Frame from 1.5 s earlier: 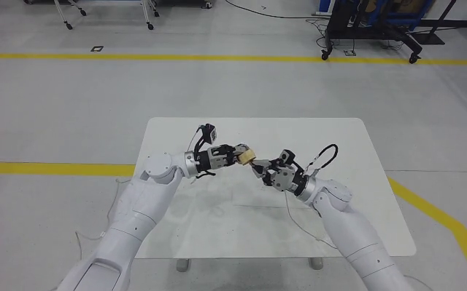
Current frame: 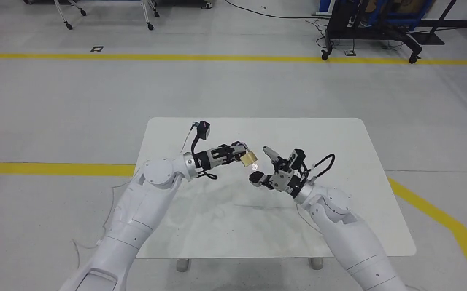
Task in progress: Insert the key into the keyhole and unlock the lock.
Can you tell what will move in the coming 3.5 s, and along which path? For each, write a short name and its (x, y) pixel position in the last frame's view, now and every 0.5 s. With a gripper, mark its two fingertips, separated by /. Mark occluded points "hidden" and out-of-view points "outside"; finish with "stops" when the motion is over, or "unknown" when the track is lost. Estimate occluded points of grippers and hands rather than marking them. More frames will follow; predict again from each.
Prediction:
brass padlock: (247, 155) (246, 157) (248, 157) (252, 156) (263, 160) (273, 166) (271, 177) (271, 180)
small silver key: (253, 164) (253, 167) (256, 167) (263, 164) (272, 168) (281, 174) (277, 186) (275, 189)
robot's left gripper: (247, 147)/(247, 147) (248, 150)/(248, 149) (249, 151)/(249, 151) (250, 152)/(250, 152) (243, 160)/(251, 149) (240, 158)/(248, 146) (239, 158)/(249, 147) (233, 152)/(245, 142)
robot's right gripper: (266, 146)/(250, 178) (257, 151)/(248, 170) (251, 160)/(251, 160) (257, 157)/(256, 158) (264, 155)/(263, 155) (276, 168)/(276, 169) (275, 168)/(276, 189) (312, 148)/(300, 182)

